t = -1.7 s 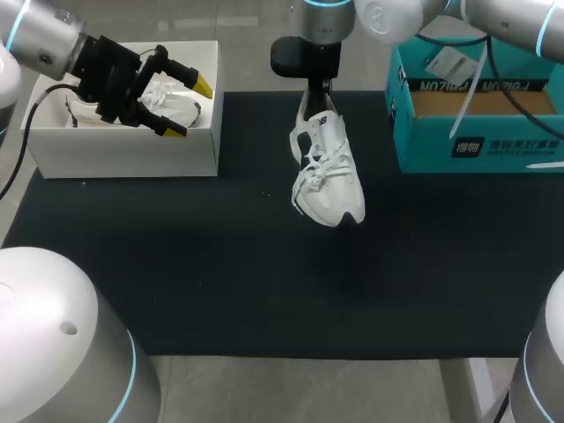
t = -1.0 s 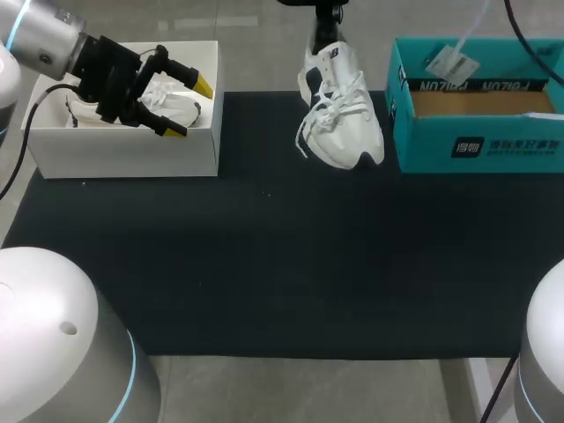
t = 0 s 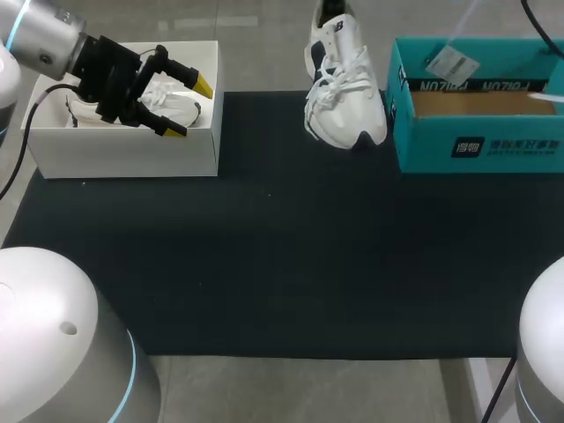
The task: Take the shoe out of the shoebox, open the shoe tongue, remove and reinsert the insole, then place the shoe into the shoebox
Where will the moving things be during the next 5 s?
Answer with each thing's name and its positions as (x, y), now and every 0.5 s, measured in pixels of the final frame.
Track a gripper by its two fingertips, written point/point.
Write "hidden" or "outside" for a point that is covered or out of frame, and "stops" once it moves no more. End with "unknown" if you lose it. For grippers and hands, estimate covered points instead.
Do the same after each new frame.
white sneaker with navy logo: (345, 72) (388, 67) (430, 62) (472, 57) (503, 58) (534, 58) (550, 53) (535, 45) (523, 43) stops
robot's right gripper: (335, 21)/(335, 16) (391, 5)/outside (432, 6)/(432, 0) (451, 6)/(451, 1) (504, 11)/(503, 5) (549, 23)/(549, 18) outside outside outside stops

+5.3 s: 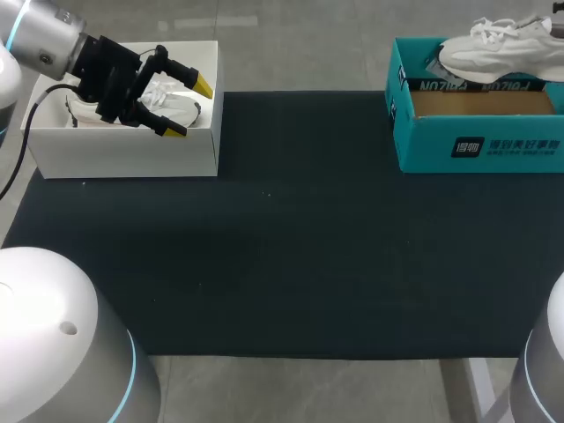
white sneaker with navy logo: (519, 50) (512, 76) (503, 98) (498, 116) (496, 125) stops
robot's left gripper: (211, 98)/(188, 132) (211, 97)/(188, 132) (211, 98)/(188, 132) (211, 98)/(188, 132) (211, 98)/(188, 132) (211, 98)/(188, 132) (211, 98)/(188, 132) (211, 98)/(188, 132) (210, 97)/(188, 131) (178, 79)/(150, 104) (146, 65)/(109, 73)
robot's right gripper: outside outside outside outside (562, 133)/outside (551, 126)/outside (543, 87)/outside (547, 71)/outside (549, 79)/outside stops

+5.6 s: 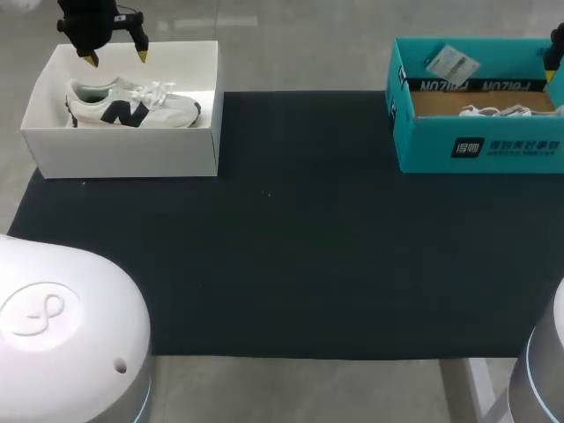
white sneaker with navy logo: (132, 108) (132, 108) (132, 108) (132, 108) (132, 108) (132, 108) (132, 108) (132, 108) (132, 108) (131, 108) (127, 93)
robot's left gripper: (142, 60)/(100, 65) (121, 67)/(78, 68) (113, 72)/(71, 72) (104, 74)/(64, 74) (92, 77)/(55, 78) (75, 82)/(59, 82) (75, 84)/(59, 84) (80, 90)/(62, 91) (82, 104)/(66, 104) (77, 107)/(72, 107) (74, 94)/(70, 94)

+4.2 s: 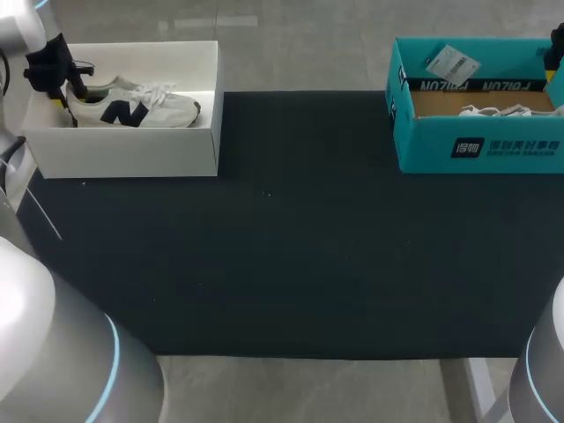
white sneaker with navy logo: (132, 108) (130, 108) (126, 80) (127, 59) (133, 54) (139, 49) (161, 57) (196, 78) (236, 122) (293, 176) (333, 220)
robot's left gripper: (83, 107)/(68, 107) (78, 105)/(74, 105) (73, 86)/(69, 86) (61, 57)/(56, 57) (52, 46)/(47, 46) (58, 51)/(53, 51) (77, 49)/(72, 49) (115, 78)/(109, 78) (153, 120)/(147, 120) (208, 168)/(203, 168) (250, 208)/(245, 208)

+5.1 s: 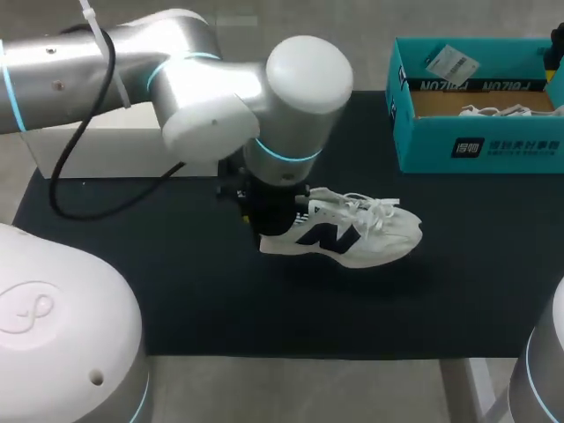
white sneaker with navy logo: (339, 228) (346, 235) (348, 240) (349, 245) stops
robot's left gripper: (254, 216)/(249, 216) (267, 229)/(262, 229) (266, 240)/(261, 240) (272, 242)/(267, 242) (277, 244)/(272, 244) (301, 221)/(265, 229) (292, 186)/(249, 202) (290, 177)/(250, 201) (274, 146)/(246, 179) (254, 158)/(241, 194) (246, 172)/(249, 202)

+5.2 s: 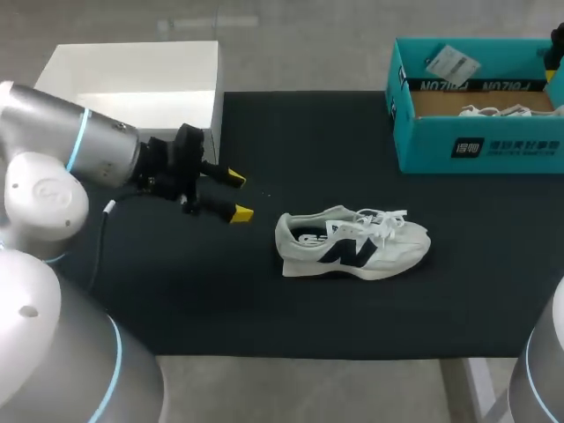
robot's left gripper: (244, 185)/(251, 213) (244, 205)/(244, 237) (252, 213)/(250, 245) (266, 227)/(266, 259) (281, 232)/(279, 264) (291, 231)/(287, 263) (297, 236)/(292, 266) stops
robot's right gripper: (549, 80)/outside (549, 80)/outside (549, 80)/outside (549, 80)/outside (549, 80)/outside (549, 80)/outside (549, 80)/outside (549, 80)/outside (549, 80)/outside (531, 79)/outside (483, 109)/(529, 122)

